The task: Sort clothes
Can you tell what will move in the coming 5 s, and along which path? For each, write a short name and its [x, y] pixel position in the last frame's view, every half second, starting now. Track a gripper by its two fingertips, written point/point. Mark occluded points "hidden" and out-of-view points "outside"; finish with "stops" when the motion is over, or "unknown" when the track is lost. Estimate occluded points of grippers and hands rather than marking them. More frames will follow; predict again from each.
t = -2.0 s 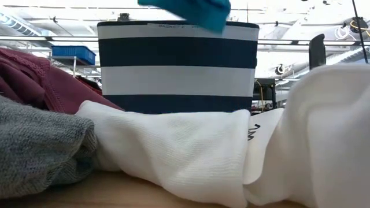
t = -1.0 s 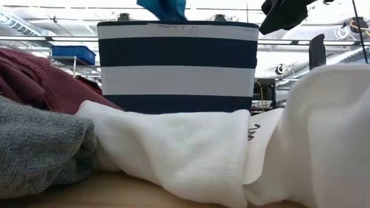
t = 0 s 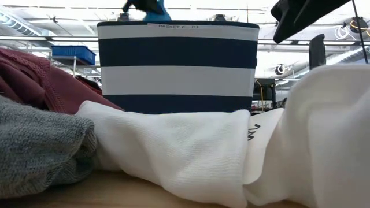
maroon garment: [45, 90] [45, 90] [45, 90] [45, 90] [45, 90] [45, 90] [45, 90] [45, 90] [47, 90] [73, 83] [135, 67]
robot's left gripper: [163, 14]/[164, 13] [169, 81]/[169, 81] [164, 105]/[165, 105] [164, 73]/[167, 73] [161, 26]/[167, 22] outside outside outside [15, 104]/outside [74, 39]/[73, 39] outside
robot's right gripper: [297, 28]/[277, 41] outside/[280, 15] outside/[285, 17] outside/[285, 16] outside/[285, 16] outside/[267, 15] [285, 42]/[262, 54] [281, 38]/[260, 51] [281, 38]/[259, 51] [302, 23]/[275, 43] outside

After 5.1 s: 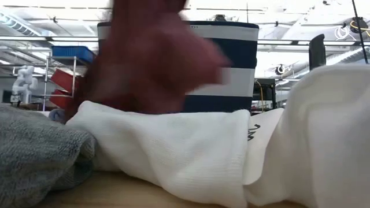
maroon garment: [147, 64] [238, 46] [231, 45] [248, 38] [265, 31] [282, 24] [275, 26] [282, 31] [267, 34] [249, 35] [235, 25]

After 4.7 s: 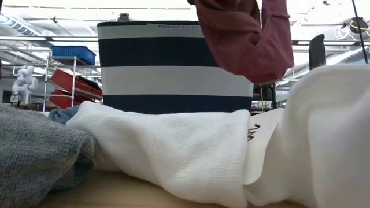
maroon garment: [246, 35] [228, 18] [201, 11] [160, 17] hidden hidden hidden hidden hidden hidden hidden
robot's left gripper: outside outside outside [165, 6]/[165, 6] [159, 81]/[159, 81] [166, 65]/[172, 64] [153, 28]/[158, 25] [131, 14]/outside outside [143, 41]/[123, 9] [160, 104]/[138, 93]

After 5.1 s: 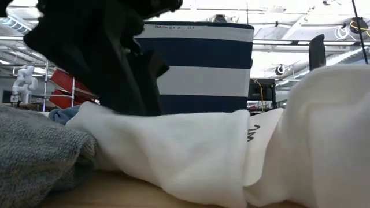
white sock with tag: [240, 147] [253, 147] [252, 145] [270, 39] [247, 13] hidden hidden hidden hidden hidden hidden
robot's left gripper: [160, 111]/[137, 102] [173, 134]/[159, 132] [169, 133]/[168, 133] [212, 21]/[212, 20] outside outside [152, 10]/[153, 10] [144, 53]/[144, 53] [151, 44]/[154, 44] [135, 9]/outside outside
robot's right gripper: outside outside/[292, 9] [344, 31]/[314, 48] [316, 53]/[293, 71] [309, 52]/[288, 70] [287, 54]/[274, 71] [287, 54]/[274, 71] [288, 54]/[274, 71] [288, 54]/[275, 71] [247, 35]/[236, 59] outside/[99, 41]

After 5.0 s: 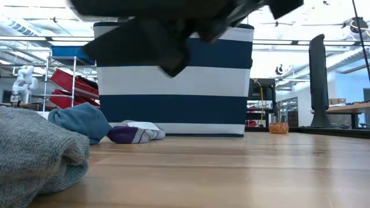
gray knit sock: [36, 156] [36, 156] [38, 159] [92, 95] [165, 7] hidden hidden hidden hidden [171, 3] hidden
robot's left gripper: outside outside outside outside outside outside outside outside outside outside [168, 43]/[168, 42]
robot's right gripper: [82, 6]/[90, 48] [4, 53]/[40, 85] outside/[10, 153] [70, 36]/[70, 37] outside outside outside outside outside outside [246, 13]/[240, 32]

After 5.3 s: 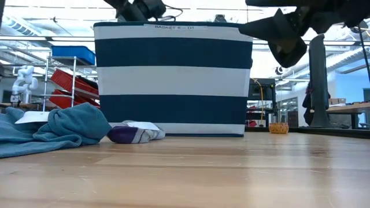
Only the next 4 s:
light blue garment: [51, 130] [51, 130] [51, 130] [51, 130] [51, 130] [51, 130] [55, 115] [61, 97] [66, 79]
robot's left gripper: [168, 64]/[168, 64] [170, 74]/[171, 73] [161, 75]/[163, 74] [162, 24]/[164, 20] [125, 2]/outside [101, 11]/outside outside outside outside
robot's right gripper: [246, 6]/[240, 30] outside/[237, 19] [230, 4]/[228, 27] [216, 16]/[217, 34] [181, 46]/[186, 58] [98, 80]/[108, 84] [77, 124]/[88, 124] [92, 89]/[92, 89] [111, 14]/[112, 14]

